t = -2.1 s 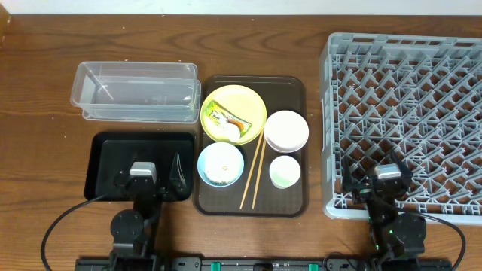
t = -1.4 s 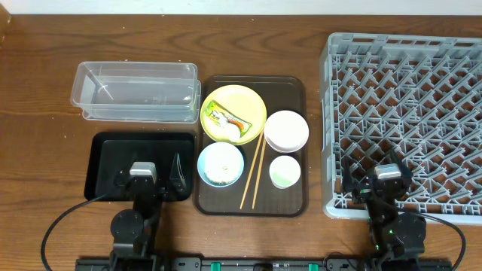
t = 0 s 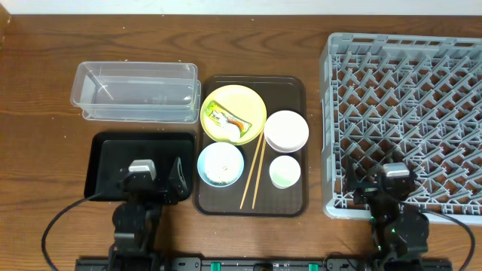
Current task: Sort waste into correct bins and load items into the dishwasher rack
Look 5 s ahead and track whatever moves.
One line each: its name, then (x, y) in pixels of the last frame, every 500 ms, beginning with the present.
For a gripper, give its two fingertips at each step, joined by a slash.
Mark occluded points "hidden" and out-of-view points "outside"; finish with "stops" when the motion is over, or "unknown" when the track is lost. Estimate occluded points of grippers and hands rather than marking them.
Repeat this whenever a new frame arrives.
crumpled white tissue: (227, 127) (227, 127) (227, 127) (227, 127) (227, 127) (227, 127) (227, 129) (207, 112) (187, 95) (174, 85) (173, 86)
robot's left gripper: (142, 162)/(177, 160) (140, 163)/(178, 157) (157, 164)/(192, 156) (179, 120)/(210, 111) (213, 123)/(239, 118) (221, 125)/(237, 123) (226, 126)/(230, 125) (227, 111)/(227, 111) (164, 85)/(169, 83) (187, 96)/(206, 90) (214, 121)/(232, 113)
robot's right gripper: (349, 156)/(392, 153) (354, 149)/(398, 147) (350, 140)/(393, 138) stops

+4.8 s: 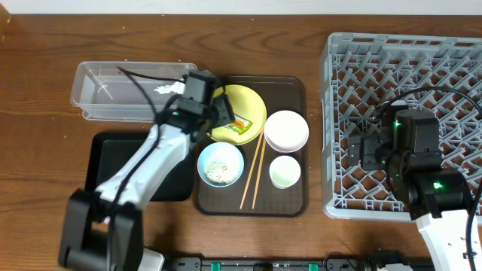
yellow-green snack wrapper: (228, 119) (228, 119) (230, 118) (232, 116) (233, 116) (233, 116) (235, 115) (234, 117) (219, 89) (188, 83) (166, 97)
robot's left gripper: (212, 114)/(231, 107) (216, 124)/(233, 115) (215, 125)/(232, 116) (219, 120)/(232, 113) (224, 121)/(238, 116) (225, 119)/(242, 114) (227, 116)/(241, 112) (234, 118)/(237, 117) (233, 96)/(234, 96) (163, 79)/(165, 77) (157, 87)/(168, 78)

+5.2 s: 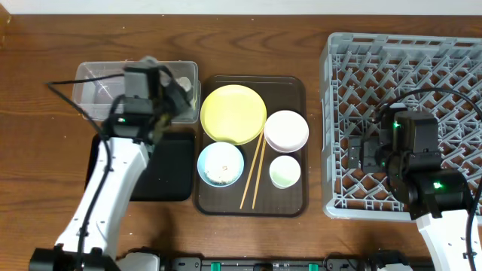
light blue bowl: (221, 164) (221, 164) (221, 164) (213, 156) (192, 148) (174, 150) (172, 147) stops
pile of rice: (221, 169) (221, 169) (221, 169) (214, 162) (191, 155) (168, 161) (162, 166) stops
robot's left gripper: (176, 103)/(189, 96) (233, 146)/(248, 146) (241, 167)/(249, 168) (243, 163)/(244, 163) (204, 139)/(205, 139) (184, 144)/(184, 144) (164, 133)/(163, 133) (158, 131)/(158, 130) stops

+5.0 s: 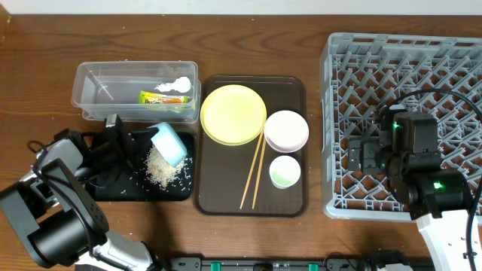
light blue bowl: (169, 145) (185, 147) (202, 155) (219, 164) (227, 168) stops
white cup: (285, 172) (285, 172) (285, 172) (285, 172) (284, 172) (283, 174) (278, 167) (250, 102) (262, 100) (287, 120) (289, 121)
robot's left gripper: (158, 131)/(157, 130) (174, 131)/(174, 130) (227, 166)/(227, 167) (243, 173)/(250, 175) (244, 149)/(262, 154) (263, 162)/(279, 169) (271, 171)/(272, 171) (226, 101)/(226, 101) (265, 117)/(266, 116) (281, 128)/(281, 128) (281, 129)/(281, 128)
robot's right gripper: (349, 144)/(392, 143) (349, 144)/(392, 143) (349, 144)/(392, 143) (349, 144)/(392, 143) (349, 144)/(392, 143) (349, 144)/(392, 143) (350, 142)/(393, 141) (330, 129)/(368, 125) (292, 141)/(310, 120) (290, 135)/(298, 115) (291, 135)/(296, 117)

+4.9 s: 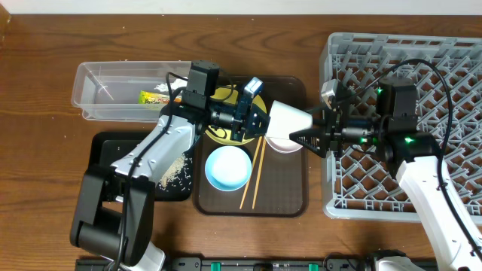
white cup: (289, 121) (288, 120) (323, 114) (392, 139) (419, 155) (418, 161) stops
robot's left gripper: (281, 129)/(281, 128) (279, 129)/(282, 124) (247, 133)/(259, 129) (202, 127)/(219, 125) (198, 126)/(215, 124) (198, 128)/(215, 125) (197, 128)/(215, 125) (193, 132)/(216, 129) (179, 148)/(202, 144) stops
robot's right gripper: (290, 135)/(297, 117) (292, 133)/(300, 119) (326, 122)/(344, 117) (401, 140)/(425, 147) (416, 155)/(439, 165) (405, 159)/(435, 172) (404, 157)/(438, 172) (385, 94)/(417, 101) (299, 99)/(326, 89) (289, 122)/(307, 117) (300, 127)/(300, 127)

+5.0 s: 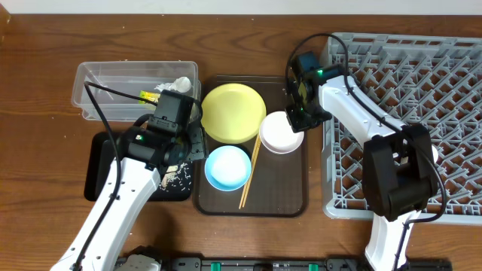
light blue bowl: (228, 168) (228, 168) (228, 168) (228, 168) (228, 168) (228, 168) (228, 168) (228, 168) (228, 168) (237, 157) (279, 103)
pale pink bowl: (282, 132) (300, 111) (360, 43) (407, 39) (396, 54) hidden (363, 76) hidden (363, 76) (363, 76) hidden
robot's left gripper: (178, 148)/(202, 144) (178, 148)/(202, 144) (178, 147)/(202, 143) (178, 147)/(202, 143) (177, 147)/(201, 142) (177, 147)/(201, 142) (177, 147)/(201, 142) (152, 157)/(176, 149) (131, 162)/(153, 148) stops
robot's right gripper: (300, 127)/(300, 127) (325, 101)/(325, 101) (398, 42)/(398, 42) (423, 47)/(423, 47) (412, 59)/(412, 59) (387, 84)/(387, 84) (366, 80)/(379, 83) (284, 102)/(303, 99) (240, 152)/(256, 145) (245, 162)/(248, 161) (281, 110)/(281, 110)

